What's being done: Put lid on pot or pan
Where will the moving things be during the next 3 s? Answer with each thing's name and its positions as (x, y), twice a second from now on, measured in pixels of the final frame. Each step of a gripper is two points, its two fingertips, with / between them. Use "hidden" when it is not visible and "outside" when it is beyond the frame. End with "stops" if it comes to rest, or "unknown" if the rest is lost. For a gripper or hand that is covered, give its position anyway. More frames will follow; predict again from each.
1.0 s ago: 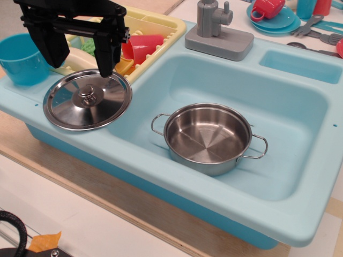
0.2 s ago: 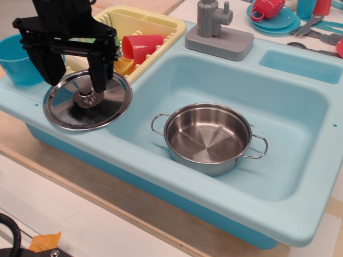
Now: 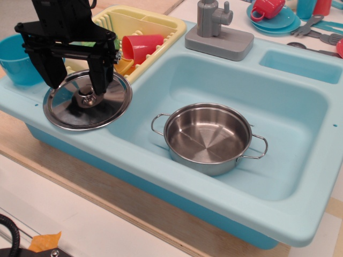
steel pot lid: (87, 100) (85, 98) (83, 96) (114, 95) (170, 101) (201, 110) (206, 130)
black robot gripper: (56, 87)/(100, 94) (65, 95)/(93, 99) (74, 103)/(86, 104) (103, 102)/(117, 103) (159, 107)/(174, 108) (190, 113)/(206, 115) (187, 121)/(214, 125)

